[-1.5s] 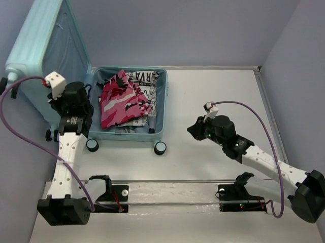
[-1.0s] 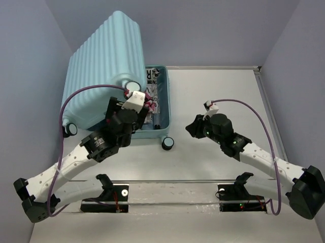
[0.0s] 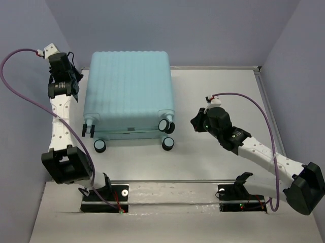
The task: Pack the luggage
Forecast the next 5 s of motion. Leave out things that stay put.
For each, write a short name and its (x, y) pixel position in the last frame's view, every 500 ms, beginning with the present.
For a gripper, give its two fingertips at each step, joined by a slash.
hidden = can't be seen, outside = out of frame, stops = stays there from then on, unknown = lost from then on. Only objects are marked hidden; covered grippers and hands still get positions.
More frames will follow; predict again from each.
light blue suitcase: (129, 96) (130, 96) (131, 96) (143, 98) (150, 97) (151, 97) (151, 97) (152, 97) (153, 98) (158, 99) (161, 96)
robot's left gripper: (72, 75)/(76, 73) (78, 105)/(78, 105) (81, 115)/(81, 115) (103, 122)/(103, 122) (128, 134)/(128, 134) (93, 103)/(106, 97) (102, 46)/(102, 46) (97, 63)/(97, 63) (110, 83)/(110, 83) (109, 114)/(109, 114) (120, 111)/(120, 111)
robot's right gripper: (192, 120)/(192, 120) (191, 115)/(191, 115) (179, 99)/(179, 99) (189, 91)/(189, 91) (191, 72)/(198, 72) (213, 62)/(213, 62) (206, 118)/(206, 118) (198, 121)/(198, 121) (195, 107)/(195, 107) (190, 81)/(190, 81) (196, 55)/(198, 55)

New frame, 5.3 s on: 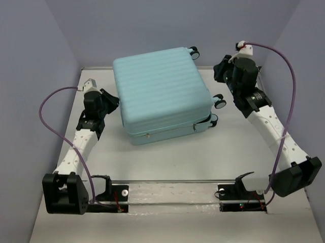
light blue suitcase: (164, 95) (164, 95) (164, 95) (162, 95) (159, 97) (158, 98) (158, 98) (158, 98) (160, 96) stops
robot's left gripper: (116, 100)/(118, 98) (93, 72)/(100, 65) (112, 66)/(118, 61) (129, 63)/(133, 61) (115, 86)/(119, 83) (103, 65)/(113, 58) (119, 106)/(119, 106) (158, 146)/(158, 146) (165, 134)/(165, 134) (158, 128)/(158, 128) (163, 135)/(163, 135)
robot's right gripper: (214, 67)/(215, 67) (225, 105)/(225, 105) (211, 128)/(211, 128) (204, 126)/(204, 126) (205, 97)/(205, 97) (205, 92)/(210, 93) (201, 122)/(201, 122) (195, 130)/(197, 129) (191, 130)/(194, 128) (194, 126)/(197, 124) (191, 125)/(192, 124)

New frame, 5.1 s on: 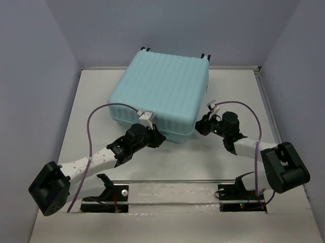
robot's left gripper: (165, 137)/(165, 137) (170, 130)/(171, 131) (172, 127)/(173, 127) (171, 125)/(172, 125) (167, 128)/(168, 129) (170, 130)/(171, 131) (174, 129)/(175, 129) (177, 127)/(178, 127) (181, 128)/(182, 128) (168, 122)/(172, 123) (105, 76)/(111, 72)
robot's right gripper: (191, 125)/(192, 124) (193, 132)/(193, 132) (178, 161)/(178, 161) (191, 141)/(193, 141) (198, 132)/(204, 131) (196, 127)/(202, 125) (196, 127)/(196, 127) (197, 132)/(197, 132) (185, 138)/(185, 138) (174, 136)/(174, 136) (175, 140)/(175, 140)

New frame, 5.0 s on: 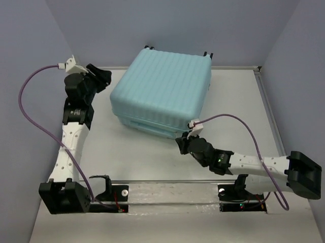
light blue suitcase: (162, 94) (162, 94) (163, 94) (172, 96) (175, 97) (170, 97) (167, 97) (167, 97) (169, 96) (173, 96) (179, 99)
robot's left gripper: (104, 76)/(111, 72) (104, 87)/(108, 83) (117, 92)/(120, 89) (126, 101)/(129, 98) (124, 117)/(133, 112) (102, 66)/(116, 57) (112, 114)/(122, 105) (118, 123)/(123, 117) (121, 121)/(125, 117) (130, 120)/(134, 117) (131, 118)/(134, 115)
robot's right gripper: (175, 140)/(175, 140) (190, 142)/(190, 142) (222, 113)/(222, 113) (210, 97)/(210, 97) (208, 86)/(211, 86) (206, 79)/(218, 82) (214, 114)/(214, 114) (194, 134)/(198, 132) (192, 130)/(196, 129) (197, 130)/(197, 130) (196, 138)/(196, 138)

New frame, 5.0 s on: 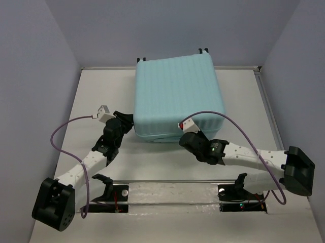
light blue suitcase: (179, 99) (186, 101) (186, 103) (196, 110) (197, 110) (197, 110) (199, 110) (197, 109) (191, 108) (178, 103) (174, 102)
robot's left gripper: (131, 118)/(134, 115) (141, 121)/(145, 118) (140, 119)/(144, 116) (134, 101)/(144, 93) (145, 82)/(154, 74) (151, 75)/(155, 66) (153, 70)/(155, 64) (148, 61)/(151, 55) (137, 63)/(141, 58) (118, 80)/(121, 74) (112, 86)/(115, 78)
robot's right gripper: (196, 138)/(196, 138) (186, 142)/(186, 142) (152, 150)/(152, 150) (172, 162)/(173, 161) (185, 170)/(196, 164) (191, 167)/(203, 162) (193, 166)/(205, 162) (195, 164)/(208, 160) (207, 148)/(211, 148) (208, 133)/(211, 133) (204, 127)/(214, 127)

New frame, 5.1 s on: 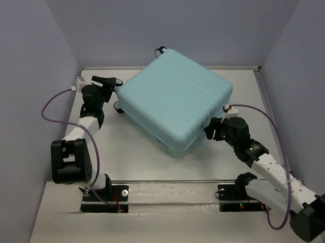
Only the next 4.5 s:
light blue suitcase: (174, 102) (174, 102) (174, 102) (174, 102) (176, 101) (182, 98) (187, 96) stops
robot's left gripper: (111, 88)/(115, 78) (98, 84)/(104, 77) (145, 132)/(145, 132) (162, 141)/(162, 141) (165, 141)/(165, 141) (171, 138)/(171, 138) (168, 135)/(176, 136) (126, 92)/(137, 85) (127, 84)/(136, 74) (132, 77)/(137, 69)
robot's right gripper: (203, 129)/(212, 128) (194, 141)/(195, 141) (186, 151)/(190, 148) (186, 150)/(189, 148) (185, 152)/(185, 152) (180, 157)/(180, 157) (180, 150)/(180, 150) (179, 152)/(179, 152) stops

